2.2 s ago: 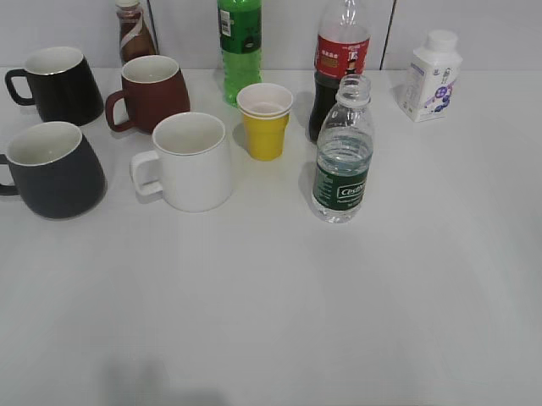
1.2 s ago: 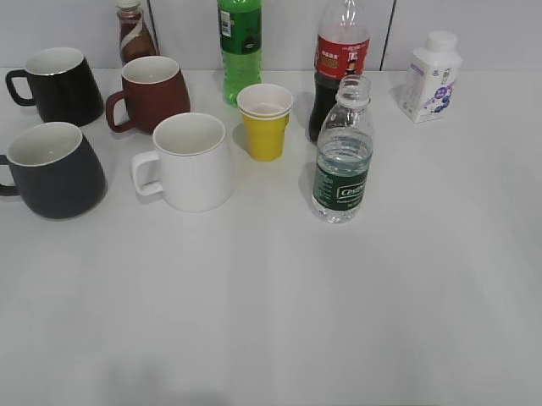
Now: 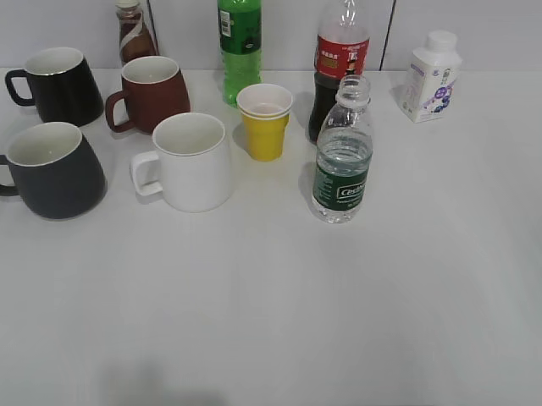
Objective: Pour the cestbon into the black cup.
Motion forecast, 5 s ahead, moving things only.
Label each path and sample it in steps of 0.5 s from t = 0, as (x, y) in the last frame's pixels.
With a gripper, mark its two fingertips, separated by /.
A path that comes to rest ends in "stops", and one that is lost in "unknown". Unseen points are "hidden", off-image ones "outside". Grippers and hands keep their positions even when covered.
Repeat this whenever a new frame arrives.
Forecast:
dark gray mug: (53, 170) (53, 170) (53, 170) (53, 170) (52, 169) (52, 168) (52, 167) (43, 141) (34, 115) (27, 91) (27, 89)
robot's left gripper: outside outside outside outside outside outside/(7, 178) outside/(15, 161) (11, 148)/(15, 149) outside outside outside

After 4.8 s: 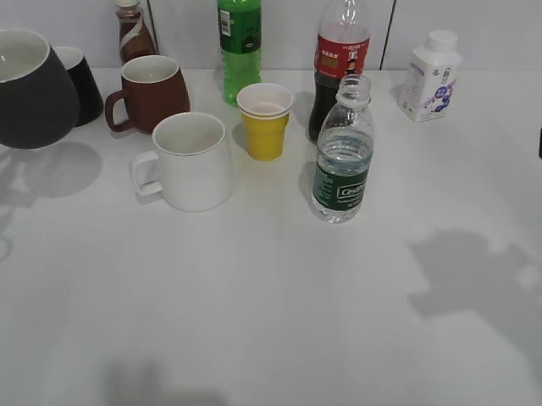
dark gray mug: (27, 89) (28, 90) (31, 91) (34, 92) (78, 117) (144, 155) (211, 212) (218, 217) stops
Cestbon water bottle: (343, 153) (343, 153) (344, 152) (344, 152) (339, 146) (331, 138) (312, 105) (309, 91) (305, 80) (302, 56) (300, 50)
robot's left gripper: outside outside outside outside outside (97, 106)/(101, 109) (182, 158)/(185, 162) (184, 164)/(187, 167) stops
robot's right gripper: outside outside (501, 111)/(540, 107) (351, 215)/(397, 194) (316, 186)/(358, 170) (306, 181)/(332, 158) (303, 127)/(318, 83) (308, 115)/(308, 68) (305, 83)/(303, 33) (304, 61)/(303, 9) (303, 51)/outside

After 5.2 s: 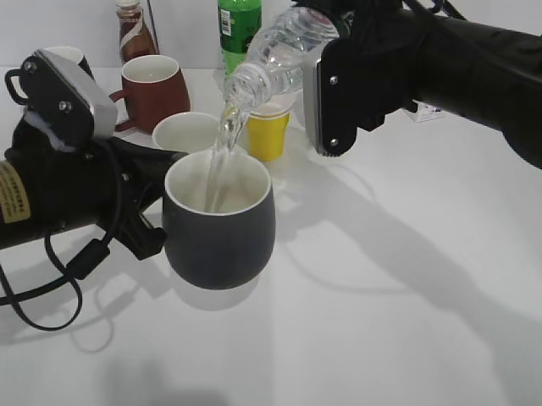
dark gray mug: (218, 219) (218, 219) (171, 152) (99, 113) (79, 140) (73, 157) (75, 163) stops
Cestbon water bottle: (299, 50) (293, 45) (312, 39) (368, 49) (388, 81) (396, 93) (396, 93) (395, 101) (393, 121) (390, 142) (388, 157)
robot's left gripper: (184, 165)/(187, 168) (184, 166)/(187, 170) (160, 122)/(163, 125) outside (15, 118)/(20, 119) (28, 142)/(33, 143) (25, 141)/(38, 144) (21, 159)/(37, 162) outside/(10, 161) outside outside
robot's right gripper: (303, 50)/outside (297, 56)/(298, 2) (274, 70)/(308, 38) (359, 113)/(396, 97) (361, 123)/(398, 107) (361, 123)/(398, 107) (361, 123)/(398, 107) (361, 121)/(398, 106) (374, 140)/(411, 131) (355, 173)/(398, 162) (387, 88)/(448, 64)

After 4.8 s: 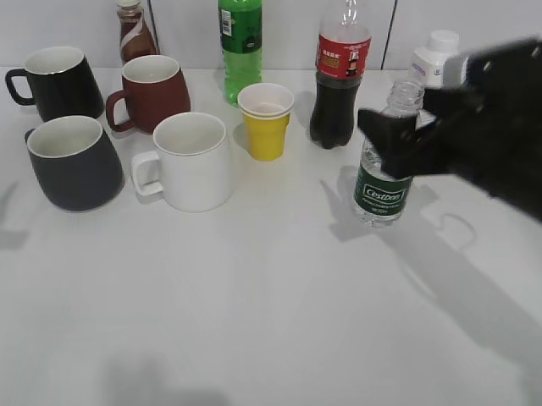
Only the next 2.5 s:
robot's right gripper: (361, 127)/(415, 109) (527, 75)/outside outside stops

